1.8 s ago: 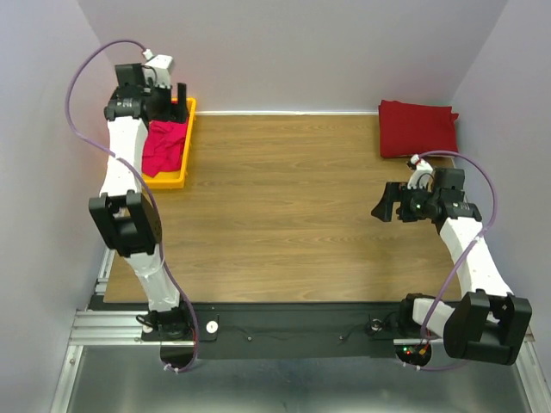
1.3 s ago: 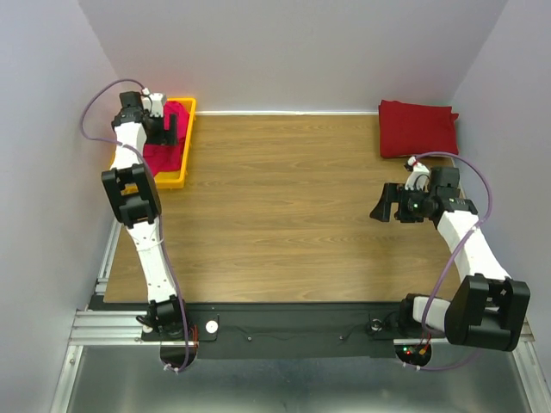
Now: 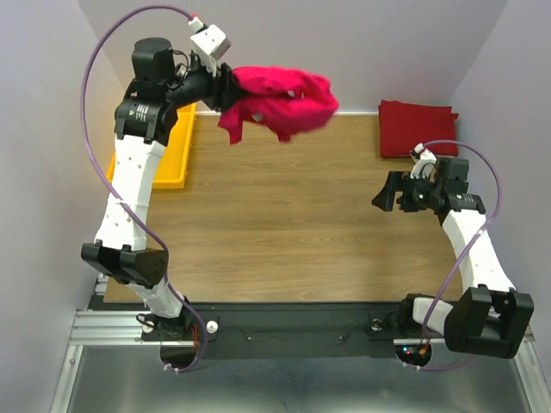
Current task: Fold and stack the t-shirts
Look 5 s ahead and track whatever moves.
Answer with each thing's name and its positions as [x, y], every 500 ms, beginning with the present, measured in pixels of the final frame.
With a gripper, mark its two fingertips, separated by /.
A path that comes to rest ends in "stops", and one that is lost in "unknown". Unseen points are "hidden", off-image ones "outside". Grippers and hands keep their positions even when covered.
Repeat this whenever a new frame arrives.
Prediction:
bright pink t-shirt: [280, 102] [308, 244] [308, 243] [308, 240] [308, 200] [304, 201] [303, 203] [303, 203] [303, 203] [302, 192] [298, 174]
robot's left gripper: [235, 79]/[247, 90] [217, 169]/[235, 182] [255, 203]/[268, 218] [267, 205]/[267, 205] [238, 177]/[238, 177] [215, 223]/[222, 241] [237, 174]/[247, 183] [279, 148]/[291, 155] [291, 156]/[302, 163] [285, 147]/[285, 147] [244, 129]/[244, 129]
robot's right gripper: [373, 201]/[395, 201] [374, 202]/[396, 199] [355, 214]/[375, 209] [368, 213]/[368, 213] [398, 199]/[398, 199] [386, 218]/[402, 204] [379, 207]/[394, 202] [398, 186]/[412, 185] [379, 190]/[390, 190] [383, 171]/[383, 171] [399, 199]/[399, 199]

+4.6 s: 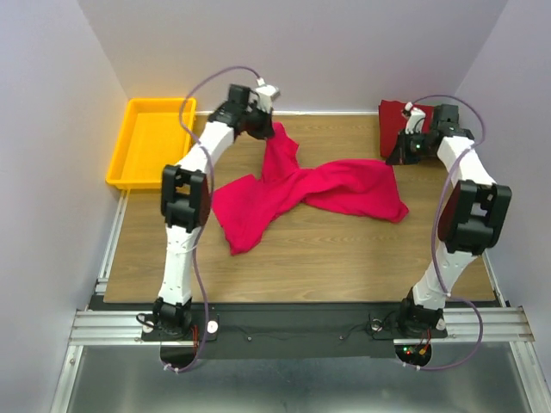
bright pink t-shirt: [301, 189] [299, 181] [303, 213] [298, 201] [298, 202] [298, 202] [299, 202] [300, 201] [302, 185] [294, 144] [303, 133]
robot's left gripper: [275, 134]/[275, 134] [232, 140]/[232, 140] [238, 146]/[238, 146] [250, 127]/[255, 129] [224, 153]/[233, 156] [215, 169]/[225, 171] [211, 172]/[221, 175] [218, 173]/[218, 173] [188, 140]/[188, 140] [161, 78]/[161, 78] [144, 56]/[144, 56]
robot's right gripper: [386, 163]/[386, 163] [401, 223]/[401, 223] [399, 219]/[407, 206] [357, 190]/[368, 183] [337, 192]/[349, 185] [338, 195]/[345, 190] [344, 196]/[344, 196] [351, 183]/[351, 183] [393, 157]/[393, 157] [429, 91]/[429, 91] [456, 40]/[456, 40]

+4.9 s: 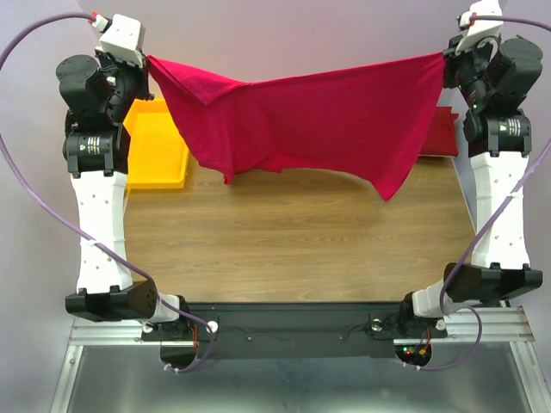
bright pink t-shirt: [303, 119] [304, 173] [305, 226] [304, 270] [299, 260] [297, 241] stops
robot's left gripper: [146, 58]/[146, 58] [98, 56]/[98, 56] outside [168, 165]/[168, 165] [203, 163]/[203, 163] [214, 133]/[214, 133] [196, 158]/[207, 163] [194, 205]/[203, 209] [191, 207]/[191, 207] [201, 144]/[210, 148] [215, 143]/[222, 145]
robot's right gripper: [453, 47]/[453, 47] [492, 29]/[492, 29] outside [416, 140]/[416, 140] [383, 166]/[383, 166] [384, 152]/[384, 152] stops

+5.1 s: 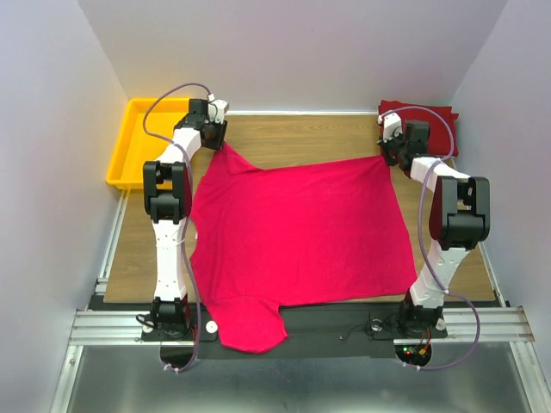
bright pink t-shirt: [297, 240] [297, 240] [297, 240] [298, 242] [299, 244] [301, 247] [302, 253] [302, 256] [302, 255] [302, 252] [304, 235]
robot's left gripper: [215, 145]/[222, 146] [215, 140]/[222, 142] [223, 140]/[224, 141] [224, 136]/[224, 136] [216, 126]/[216, 126] [215, 166]/[215, 166] [214, 199]/[214, 199] [215, 225]/[219, 230] [216, 209]/[221, 215] [215, 198]/[217, 199] [219, 178]/[226, 184]
robot's right gripper: [384, 153]/[384, 153] [383, 154]/[383, 154] [383, 154]/[383, 154] [387, 150]/[387, 150] [388, 148]/[388, 148] [398, 154]/[398, 154] [404, 166]/[404, 166] [396, 205]/[404, 191] [397, 179]/[402, 171] [377, 193]/[380, 190] [373, 179]/[382, 173]

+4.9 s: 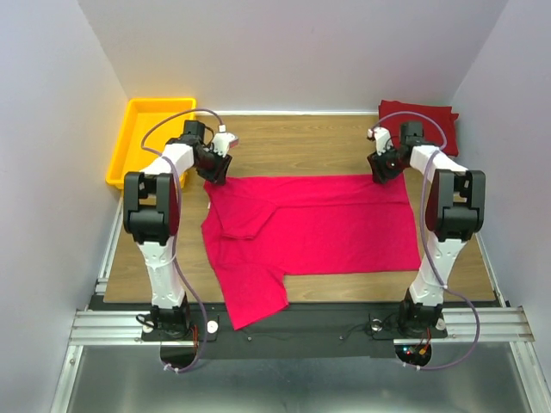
robot's left gripper: [219, 179]/[226, 184] [250, 216]/[255, 230] [252, 225]/[255, 240] [248, 224]/[249, 233] [240, 198]/[240, 198] [230, 187]/[234, 194] [242, 197]/[247, 205] [245, 207]/[248, 210] [247, 204]/[250, 208] [254, 205]/[254, 205] [266, 229]/[268, 235]
robot's right gripper: [373, 180]/[382, 174] [372, 179]/[381, 174] [371, 189]/[380, 185] stops

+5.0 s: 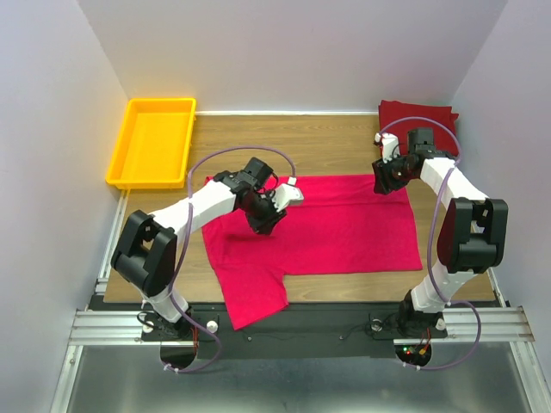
bright pink t-shirt: [304, 235] [304, 235] [301, 226] [299, 206] [298, 200] [298, 200] [298, 200] [298, 201] [299, 204] stops
robot's left gripper: [267, 227]/[269, 234] [242, 208]/[246, 214] [230, 202]/[234, 204] [226, 167]/[235, 172] [216, 179]/[225, 190] [215, 207]/[223, 217] [218, 232]/[222, 243] [226, 239]/[228, 244] [222, 238]/[222, 238] [217, 232]/[217, 232] [220, 196]/[220, 196]
robot's right gripper: [375, 191]/[383, 186] [375, 192]/[381, 189] [378, 204]/[383, 201] [370, 182]/[379, 178] [387, 211]/[396, 201] [396, 242]/[403, 232] [400, 236]/[401, 235] [401, 234]/[401, 234] [407, 232]/[407, 232] [416, 242]/[416, 242] [409, 207]/[409, 207]

